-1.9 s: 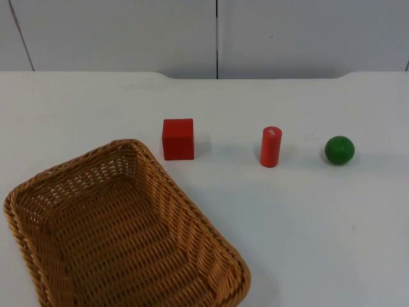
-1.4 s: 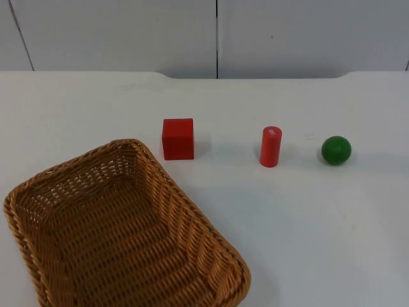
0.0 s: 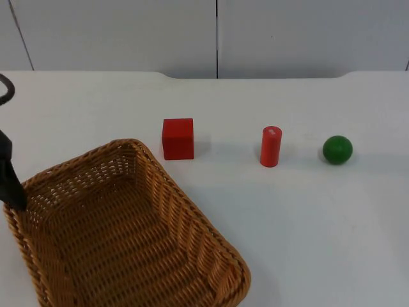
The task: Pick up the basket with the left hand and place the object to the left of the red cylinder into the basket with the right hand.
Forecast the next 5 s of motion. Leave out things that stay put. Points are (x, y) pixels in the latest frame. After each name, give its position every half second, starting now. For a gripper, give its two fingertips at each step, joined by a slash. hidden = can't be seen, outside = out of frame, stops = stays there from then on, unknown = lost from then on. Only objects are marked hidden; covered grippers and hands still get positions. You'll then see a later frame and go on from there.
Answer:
brown wicker basket: (118, 238) (117, 242) (115, 247) (96, 251) (59, 246) (59, 226) (61, 215) stops
left gripper: (22, 209)/(0, 233) (33, 232)/(11, 249) (44, 256)/(22, 264) (50, 270)/(29, 274) outside outside (3, 192)/(0, 197) stops
right gripper: outside outside outside outside outside outside outside outside (208, 13)/(286, 19) (193, 62)/(254, 64) (177, 110)/(222, 110)

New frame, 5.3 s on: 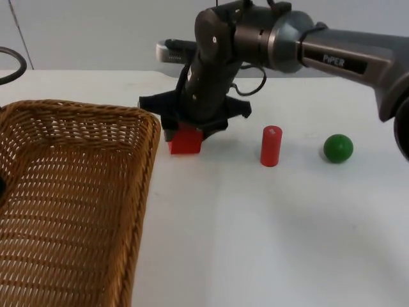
brown wicker basket: (59, 212) (59, 212) (59, 212) (59, 212) (59, 213) (61, 215) (65, 214) (66, 213) (67, 212) (85, 214) (129, 221)
red cube: (185, 134) (213, 33) hidden (307, 77) (201, 104) (87, 165) (82, 193) (89, 206) (96, 218) (121, 226) (171, 226)
left gripper: (2, 191)/(0, 196) (2, 191)/(0, 196) (2, 191)/(0, 196) (2, 191)/(0, 196) (2, 192)/(0, 197) (3, 194)/(0, 199) (6, 193)/(0, 198) (6, 192)/(0, 197) (7, 191)/(0, 196) (28, 193)/(17, 196) (80, 199)/(61, 198)
right gripper: (168, 139)/(203, 137) (197, 44)/(234, 31) outside (290, 94)/(319, 71) (185, 124)/(204, 90) (71, 195)/(77, 163) (65, 219)/(71, 190) outside outside outside outside

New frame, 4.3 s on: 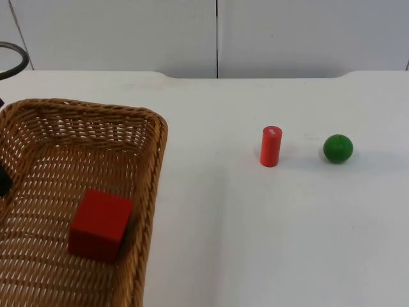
brown wicker basket: (67, 211) (111, 218) (156, 228) (166, 235) stops
red cube: (100, 226) (151, 226) (198, 228) (206, 235) stops
left gripper: (8, 191)/(0, 196) (59, 196)/(43, 197) (109, 208)/(87, 207) (126, 217)/(91, 225) (96, 179)/(42, 205) (39, 89)/(10, 118) outside outside outside outside outside

